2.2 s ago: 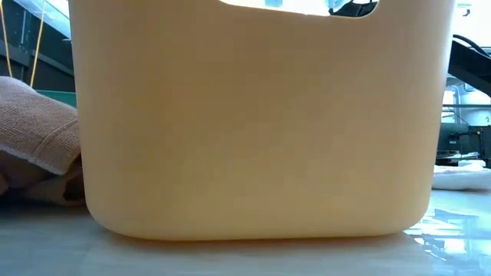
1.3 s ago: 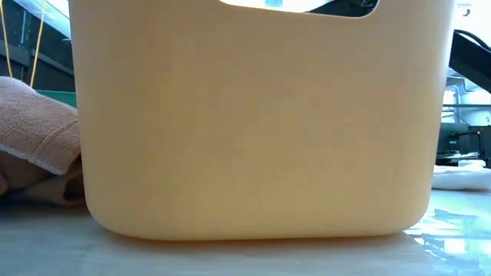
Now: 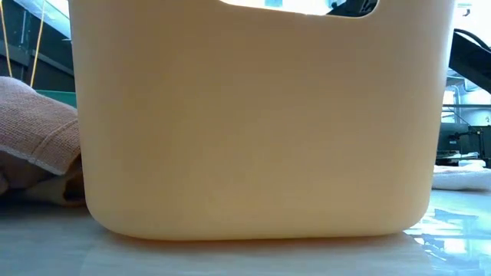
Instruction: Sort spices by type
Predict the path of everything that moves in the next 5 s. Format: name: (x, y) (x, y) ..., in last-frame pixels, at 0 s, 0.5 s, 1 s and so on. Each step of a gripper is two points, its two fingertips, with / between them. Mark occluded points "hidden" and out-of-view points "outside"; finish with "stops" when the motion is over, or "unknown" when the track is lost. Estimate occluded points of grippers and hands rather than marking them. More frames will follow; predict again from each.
right gripper: (299, 146)/(318, 146) (299, 138)/(318, 138) (276, 123)/(295, 123) (257, 112)/(276, 112) (257, 114)/(276, 114) (257, 115)/(276, 115) (257, 115)/(276, 115) (257, 107)/(276, 107) (257, 100)/(276, 100) (269, 103)/(288, 103) (276, 119)/(295, 119)

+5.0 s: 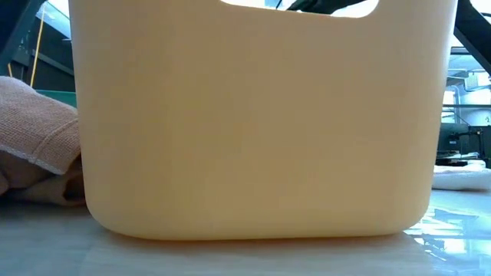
right gripper: (276, 119)/(295, 119) (285, 137)/(305, 137) (288, 147)/(311, 147) (287, 131)/(314, 131) (276, 105)/(303, 105) (265, 96)/(292, 96) (265, 96)/(292, 96) (265, 96)/(289, 96) (265, 96)/(284, 96) (265, 96)/(284, 96) (266, 100)/(285, 100)

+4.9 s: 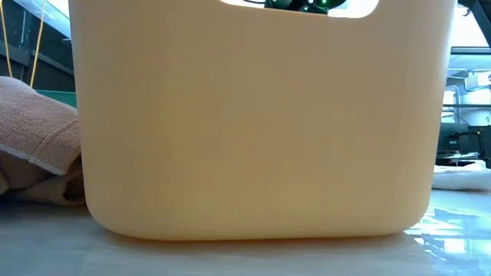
right gripper: (265, 96)/(284, 96) (273, 115)/(292, 115) (281, 139)/(300, 139) (281, 150)/(306, 150) (278, 147)/(304, 147) (276, 146)/(303, 146) (276, 145)/(302, 145) (272, 142)/(299, 142) (269, 139)/(296, 139) (265, 129)/(292, 129) (268, 128)/(295, 128)

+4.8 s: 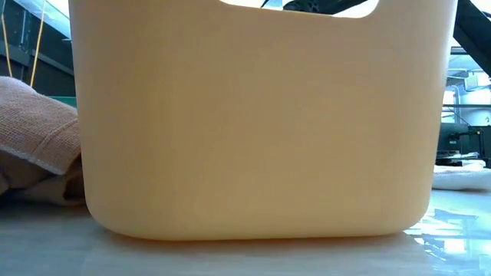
right gripper: (265, 123)/(292, 123) (273, 136)/(300, 136) (285, 146)/(312, 146) (296, 150)/(318, 150) (293, 143)/(312, 143) (282, 132)/(301, 132) (271, 121)/(290, 121) (267, 105)/(286, 105) (265, 88)/(284, 88) (265, 86)/(284, 86) (262, 84)/(281, 84)

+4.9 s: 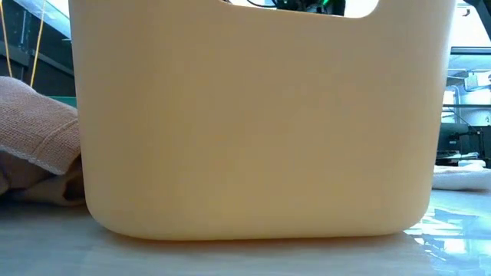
right gripper: (265, 84)/(284, 84) (252, 85)/(272, 85) (249, 89)/(269, 89) (249, 92)/(269, 92) (251, 92)/(270, 92) (253, 90)/(272, 90) (253, 87)/(272, 87) (259, 84)/(278, 84) (265, 84)/(284, 84) (256, 84)/(275, 84) (247, 84)/(266, 84)

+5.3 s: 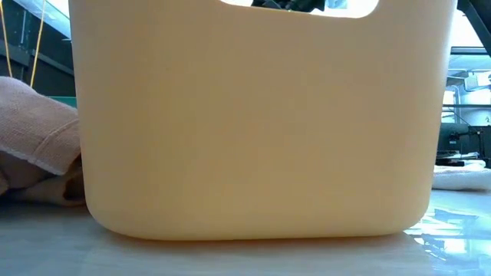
right gripper: (242, 84)/(261, 84) (245, 87)/(264, 87) (262, 105)/(281, 105) (280, 143)/(300, 143) (283, 148)/(305, 148) (281, 147)/(306, 147) (277, 143)/(303, 143) (270, 123)/(297, 123) (279, 97)/(306, 97) (337, 94)/(364, 94) (395, 115)/(422, 115)

